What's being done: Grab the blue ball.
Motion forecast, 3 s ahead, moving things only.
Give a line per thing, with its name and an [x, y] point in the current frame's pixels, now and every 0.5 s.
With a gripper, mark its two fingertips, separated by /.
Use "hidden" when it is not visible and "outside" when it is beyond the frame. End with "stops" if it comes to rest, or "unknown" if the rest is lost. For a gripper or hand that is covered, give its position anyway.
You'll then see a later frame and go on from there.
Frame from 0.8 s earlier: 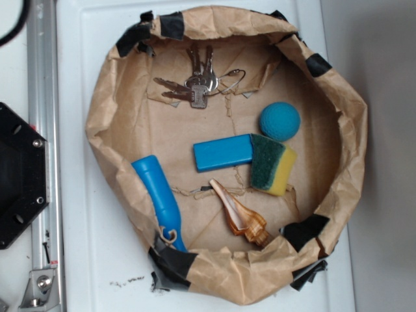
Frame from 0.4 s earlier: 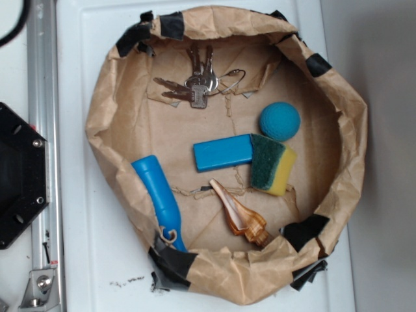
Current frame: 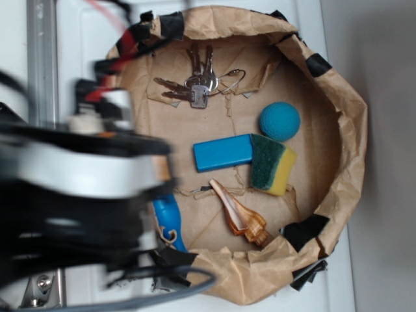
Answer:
blue ball: [280, 122] [280, 122] [280, 122] hidden hidden [271, 119] [255, 116]
green and yellow sponge: [272, 165] [272, 165] [272, 165] [272, 165] [272, 165] [264, 169] [241, 180]
black robot gripper: [133, 237]/[127, 169] [196, 189]/[183, 126] [225, 174]/[208, 112] [271, 155]/[250, 95] [293, 148]/[269, 90] [296, 143]/[267, 89] [278, 135]/[239, 81]

